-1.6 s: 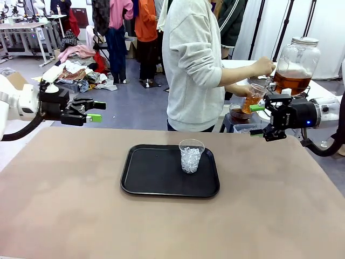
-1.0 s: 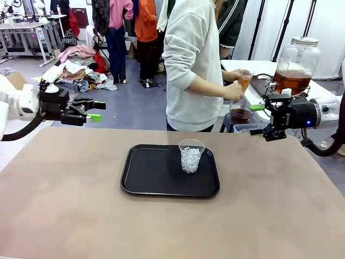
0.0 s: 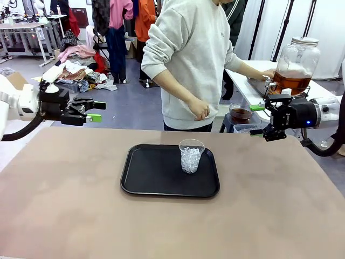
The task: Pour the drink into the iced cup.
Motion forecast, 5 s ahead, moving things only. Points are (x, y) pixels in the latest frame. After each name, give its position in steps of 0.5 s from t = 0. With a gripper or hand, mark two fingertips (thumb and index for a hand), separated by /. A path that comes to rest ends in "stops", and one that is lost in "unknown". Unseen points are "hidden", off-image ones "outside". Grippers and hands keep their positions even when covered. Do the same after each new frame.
hand on the left: (209, 110)/(205, 116) (191, 116)/(188, 121) (173, 121)/(170, 125) (159, 126)/(157, 129) (153, 126)/(151, 130) (148, 126)/(145, 131) (141, 128)/(139, 132) (138, 128)/(135, 133) (134, 128)/(132, 133) stops
hand on the right: (271, 76)/(277, 72) (252, 90)/(259, 87) (234, 104)/(241, 103) (228, 117)/(233, 120) (221, 125)/(225, 128) (212, 126)/(215, 130) (205, 115)/(208, 119) (201, 103)/(199, 114) (192, 117)/(191, 134) (193, 117)/(193, 134) (191, 118)/(192, 137)

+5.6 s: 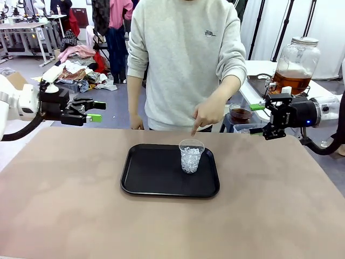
robot's right gripper: (250, 132)/(250, 109) (247, 127)/(252, 112) (246, 128)/(252, 121) (246, 128)/(252, 121) (242, 126)/(249, 129) (229, 132)/(232, 146) (225, 135)/(227, 151) (225, 135)/(227, 151) (220, 139)/(223, 155) (212, 144)/(215, 160) (211, 145)/(213, 162)

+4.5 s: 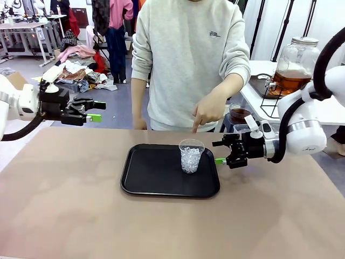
hand on the right: (193, 115)/(194, 133) (191, 117)/(193, 135) (198, 106)/(197, 124) (204, 112)/(204, 126) (209, 123)/(212, 131) (213, 130)/(217, 134) stops
robot's right gripper: (212, 144)/(215, 160) (211, 145)/(213, 162) (209, 146)/(212, 163) (206, 148)/(209, 164) (202, 148)/(206, 163) (199, 149)/(203, 164) (196, 150)/(201, 165) (193, 152)/(198, 166) (189, 155)/(194, 169) (185, 155)/(190, 169) (183, 153)/(187, 167)

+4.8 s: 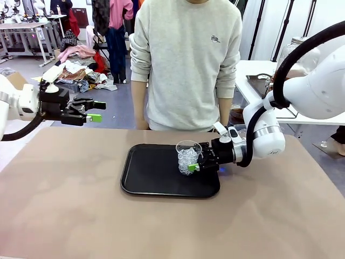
clear plastic cup of ice: (188, 158) (187, 157) (185, 157) (185, 149) (185, 131) (186, 119) stops
hand on the left: (149, 128)/(145, 133) (148, 129)/(144, 134) (147, 129)/(144, 134) (147, 129)/(143, 134) (147, 129)/(143, 134) (147, 129)/(143, 134) (147, 129)/(143, 133) (147, 128)/(143, 133) (145, 128)/(141, 133) (142, 129)/(138, 134) (138, 129)/(134, 134)
hand on the right: (215, 131)/(219, 134) (215, 130)/(219, 134) (214, 130)/(218, 134) (214, 130)/(218, 134) (215, 124)/(219, 128) (216, 109)/(219, 114) (204, 90)/(208, 96) (191, 89)/(188, 93) (183, 98)/(172, 102) (181, 103)/(172, 109) (182, 103)/(173, 110)
robot's right gripper: (184, 153)/(188, 168) (183, 152)/(186, 166) (180, 154)/(181, 163) (180, 148)/(181, 157) (180, 127)/(181, 137) (180, 115)/(182, 124) stops

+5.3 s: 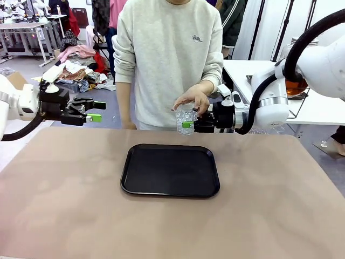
clear plastic cup of ice: (187, 118) (187, 118) (187, 118) (186, 116) (185, 114) (186, 112) (186, 111) (188, 110) (195, 106) (205, 102) (216, 98)
hand on the left: (136, 129)/(133, 134) (136, 129)/(133, 134) (138, 129)/(134, 134) (139, 129)/(135, 134) (139, 129)/(135, 134) (138, 129)/(134, 134) (138, 129)/(134, 134) (140, 129)/(136, 134) (143, 129)/(139, 134) (147, 130)/(142, 134) (155, 129)/(151, 134)
hand on the right: (182, 103)/(173, 110) (182, 103)/(173, 110) (182, 103)/(173, 110) (182, 101)/(173, 107) (182, 98)/(173, 104) (183, 97)/(173, 102) (184, 96)/(174, 101) (186, 95)/(176, 100) (194, 92)/(184, 95) (204, 88)/(194, 90) (214, 86)/(210, 86)
robot's right gripper: (180, 116)/(182, 125) (180, 116)/(182, 125) (180, 116)/(182, 125) (181, 116)/(182, 125) (186, 113)/(188, 125) (202, 111)/(204, 123) (212, 115)/(214, 126) (215, 118)/(219, 132) (216, 121)/(220, 135) stops

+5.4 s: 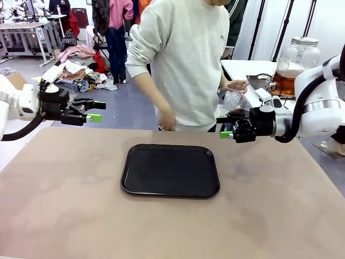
clear plastic cup of ice: (233, 97) (248, 99) (255, 98) (260, 96) stops
hand on the left: (174, 126)/(171, 131) (212, 105)/(206, 111) (265, 74)/(266, 76) (268, 78)/(272, 77) (271, 76)/(275, 75) (273, 76)/(278, 74) stops
hand on the right: (227, 89)/(243, 83) (243, 93)/(256, 85) (252, 93)/(260, 86) (254, 91)/(265, 85) stops

